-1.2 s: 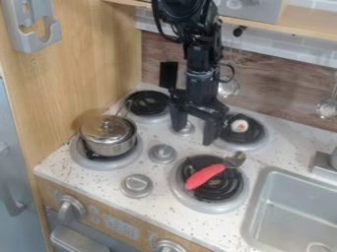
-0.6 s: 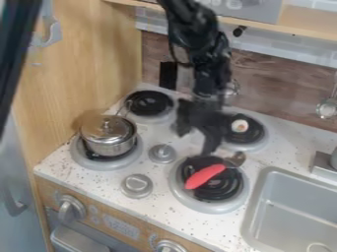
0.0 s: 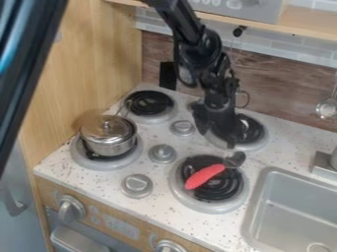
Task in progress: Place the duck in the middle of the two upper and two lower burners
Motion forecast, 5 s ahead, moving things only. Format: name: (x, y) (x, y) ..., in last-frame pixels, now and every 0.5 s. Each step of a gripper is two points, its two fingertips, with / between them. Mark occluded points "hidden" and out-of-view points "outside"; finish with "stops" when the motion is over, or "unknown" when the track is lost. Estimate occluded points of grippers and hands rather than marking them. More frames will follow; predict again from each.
toy sushi roll: (240, 124) (240, 124) (240, 124) (238, 124) (237, 123) (237, 123) (237, 123) (237, 123) (237, 123) (239, 123) (219, 120)
black robot gripper: (202, 134)/(231, 148) (216, 130)/(241, 139) (222, 131)/(249, 135) (222, 131)/(248, 136) (217, 134)/(231, 139) (215, 124)/(231, 129) (213, 115)/(232, 119) (218, 116)/(242, 122) (224, 125)/(252, 133) (225, 130)/(252, 135) (206, 125)/(231, 131)

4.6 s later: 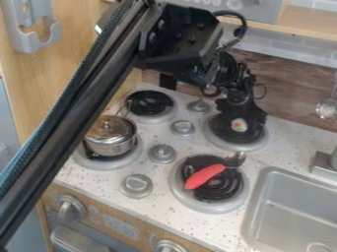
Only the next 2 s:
toy sushi roll: (240, 123) (214, 119) (189, 115) (175, 121) (172, 128)
black robot gripper: (226, 130)/(252, 135) (202, 124)/(226, 130) (177, 118)/(200, 125) (165, 121)/(186, 128) (162, 127)/(183, 134)

